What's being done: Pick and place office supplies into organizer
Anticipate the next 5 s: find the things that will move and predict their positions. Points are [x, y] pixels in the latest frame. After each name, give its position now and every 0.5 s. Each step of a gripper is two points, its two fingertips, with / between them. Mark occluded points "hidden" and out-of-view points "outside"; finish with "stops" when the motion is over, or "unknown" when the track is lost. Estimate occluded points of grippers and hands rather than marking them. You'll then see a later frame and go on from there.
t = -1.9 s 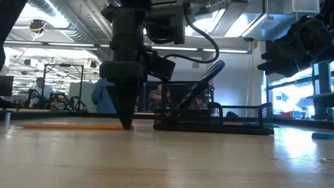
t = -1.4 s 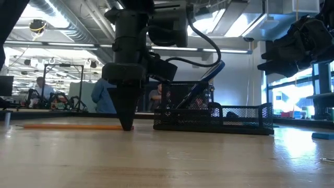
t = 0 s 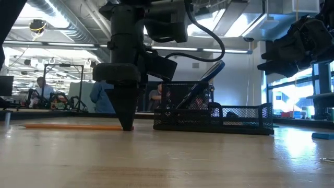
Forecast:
orange pencil: [77, 127] [78, 121] [91, 89] [147, 39] [181, 27] [199, 51] [189, 83] [187, 90] stops
robot's left gripper: [124, 137]/[123, 138] [125, 127]/[125, 127] [134, 83]/[134, 83] [180, 8]/[180, 8] outside [216, 17]/[217, 16] [214, 54]/[215, 53] [206, 65]/[206, 64] [203, 67]/[205, 66] [199, 58]/[202, 54] [175, 59]/[176, 58]

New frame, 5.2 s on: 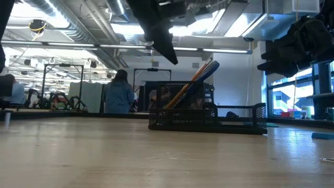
robot's left gripper: [175, 62]/[175, 63] [169, 80]/[170, 81] [160, 91]/[161, 91] [157, 91]/[157, 92] [149, 73]/[149, 73] [150, 41]/[150, 41] [135, 58]/[136, 57] [125, 70]/[126, 70] [122, 72]/[124, 72] stops
robot's right gripper: [261, 58]/[258, 68] [261, 58]/[258, 68] [261, 58]/[258, 68] [261, 58]/[258, 68] [261, 58]/[258, 68] [261, 59]/[258, 68] [261, 58]/[258, 68] [261, 57]/[258, 68] [260, 43]/[256, 56] [256, 60]/[251, 64] [291, 70]/[273, 73]

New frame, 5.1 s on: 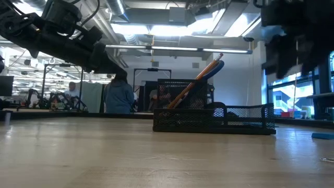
blue eraser: [324, 136] [324, 136] [324, 136] [325, 137] [327, 137] [316, 128] [308, 112] [271, 89] [209, 78] [191, 92] [190, 99]
robot's right gripper: [302, 77]/[279, 79] outside/[301, 110] outside/[316, 140] outside/[317, 142] outside/[316, 142] [310, 131]/[302, 129] [307, 119]/[299, 118] [275, 83]/[268, 84] [197, 49]/[194, 50] [185, 97]/[184, 95] [186, 100]/[184, 97]

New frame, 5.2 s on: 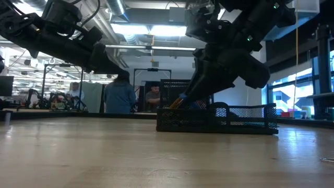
blue eraser: [190, 102] [181, 118] stops
black binder clip: [330, 160] [330, 160] [330, 160] [330, 160] [330, 160] [330, 160] [330, 160] [330, 160] [332, 158] [329, 145] [244, 85]
robot's right gripper: [186, 100]/[184, 97] [187, 97]/[183, 92] [229, 53]/[219, 64] [311, 48]/[285, 73] [330, 91]/[300, 110] outside/[326, 122] outside/[316, 123] outside outside outside [246, 66]/[245, 66]

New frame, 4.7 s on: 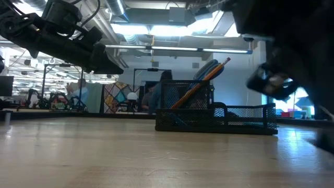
black binder clip: [328, 140] [231, 88] [198, 95] [199, 104] [200, 114] [201, 120] stops
robot's right gripper: [329, 113]/[329, 113] [212, 54]/[212, 54] [197, 86]/[197, 86] [199, 99]/[199, 98] [199, 100]/[199, 98] [218, 93]/[213, 87] outside/[312, 66] outside outside outside outside

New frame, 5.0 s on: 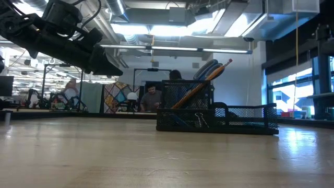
black mesh desk organizer: [217, 109] [217, 109] [217, 109] [217, 109] [217, 109] [217, 109] [217, 109] [216, 106] [219, 108] [223, 109] [225, 109]
blue eraser: [180, 120] [180, 120] [180, 120] [180, 120] [180, 120] [180, 120] [180, 120] [180, 116] [183, 118] [187, 120] [188, 120]
black binder clip: [201, 120] [201, 120] [201, 120] [201, 120] [201, 120] [201, 120] [201, 120] [200, 116] [204, 118] [208, 120] [210, 120]
black binder clip: hidden hidden hidden [294, 109] [251, 72] [197, 63] [190, 86] [188, 85] [189, 86] [194, 89] [198, 91]
robot's right gripper: outside outside outside [333, 114]/[333, 114] [255, 69]/[255, 69] [200, 60]/[200, 60] [193, 81]/[193, 81] [191, 86]/[191, 86] [192, 87]/[192, 87] [196, 84]/[196, 84] [200, 88]/[200, 87]

